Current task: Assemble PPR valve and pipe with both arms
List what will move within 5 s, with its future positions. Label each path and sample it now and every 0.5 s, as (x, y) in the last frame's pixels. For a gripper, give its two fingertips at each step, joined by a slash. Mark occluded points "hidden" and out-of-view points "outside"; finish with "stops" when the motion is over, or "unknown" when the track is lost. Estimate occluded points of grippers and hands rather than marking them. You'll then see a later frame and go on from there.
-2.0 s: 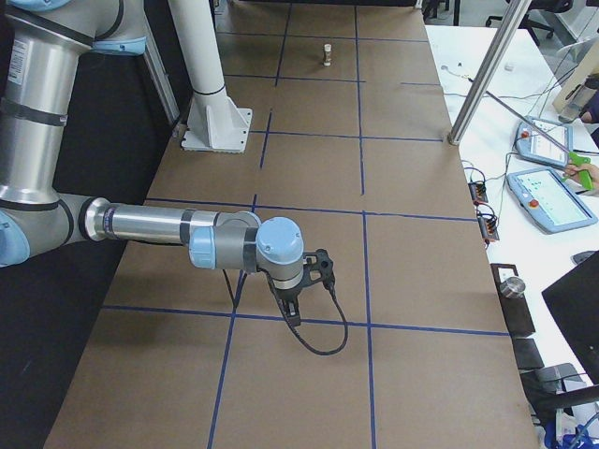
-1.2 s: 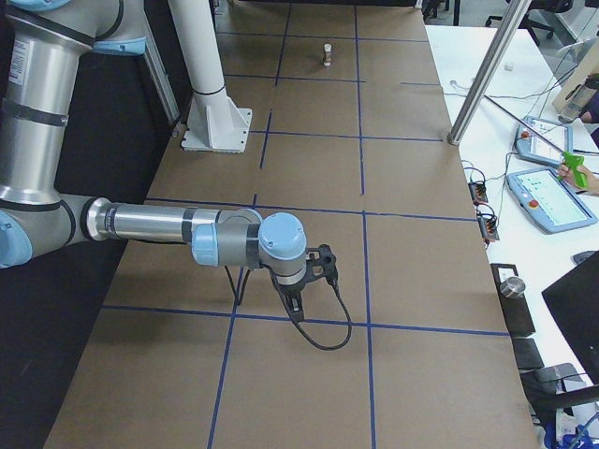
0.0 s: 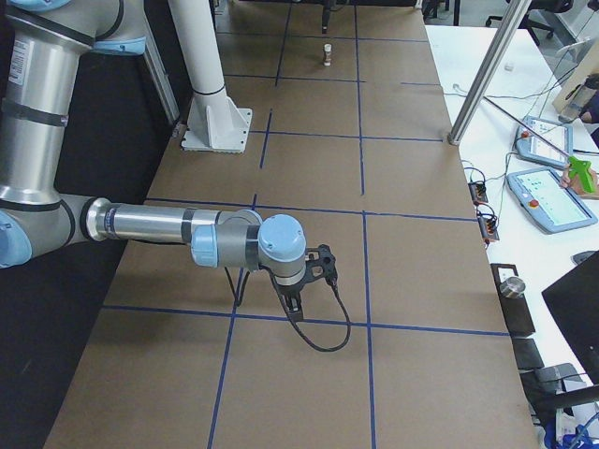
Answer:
white and brass PPR valve: (328, 54) (328, 54) (328, 54) (328, 54) (328, 62) (326, 88) (325, 110) (328, 117) (331, 125) stops
robot's left gripper: (324, 27)/(323, 34) (328, 40)/(326, 50) (327, 44)/(325, 53) (327, 48)/(326, 53) (329, 49)/(329, 52) (325, 78)/(325, 81) (327, 108)/(327, 112) (332, 118)/(333, 122) (330, 118)/(331, 123) (329, 119)/(329, 124) (328, 114)/(330, 124)

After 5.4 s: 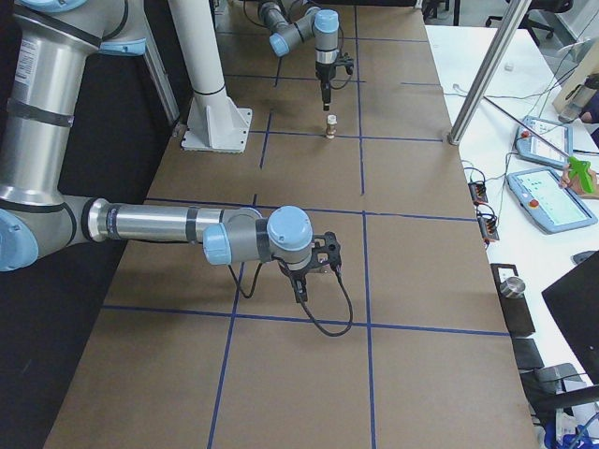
small metal pipe fitting: (322, 266) hidden (322, 266) (322, 266) (322, 266) (322, 266) (322, 266) (322, 266) (325, 252) (331, 226) (330, 179)
robot's left gripper: (324, 104)/(326, 114) (321, 95)/(322, 104) (320, 94)/(322, 102) (320, 94)/(321, 102) (320, 93)/(322, 102) (320, 91)/(321, 99) (320, 91)/(321, 99) (320, 89)/(321, 97) (320, 88)/(321, 96) (318, 85)/(319, 93) (315, 81)/(316, 89)
robot's right gripper: (295, 263)/(301, 294) (312, 247)/(316, 274) (322, 243)/(329, 267) (319, 246)/(333, 267) (313, 253)/(330, 271) (314, 254)/(331, 270) (314, 257)/(331, 271) (316, 260)/(327, 270) (320, 259)/(326, 265) (327, 224)/(332, 230) (328, 168)/(330, 175)

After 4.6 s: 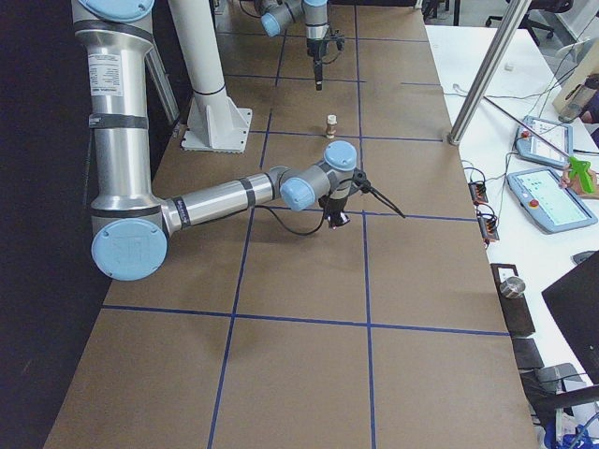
small metal pipe fitting: (332, 223) (329, 172) (328, 140) (327, 120) (327, 105) (330, 107) (332, 110) (333, 112) stops
robot's right gripper: (328, 216)/(333, 223) (327, 161)/(329, 168) (318, 117)/(318, 123) (321, 102)/(319, 107) (328, 101)/(325, 105) (329, 102)/(326, 107) (331, 105)/(329, 109) (332, 107)/(329, 111) (332, 108)/(329, 113) (336, 102)/(329, 114) (341, 99)/(332, 116)

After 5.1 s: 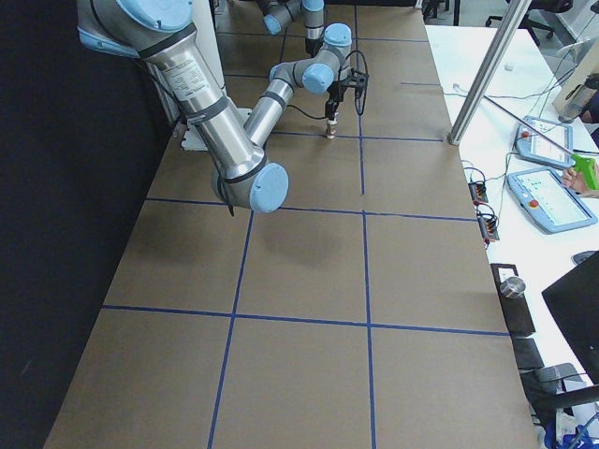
robot's left gripper: (315, 76)/(313, 85) (322, 63)/(317, 73) (331, 36)/(326, 44) (335, 4)/(329, 10) outside outside/(314, 0) stops
robot's right gripper: (340, 102)/(332, 119) (341, 145)/(339, 166) (342, 192)/(346, 217) (327, 232)/(332, 261) (301, 284)/(308, 316) (295, 296)/(303, 330) (296, 292)/(304, 325) stops

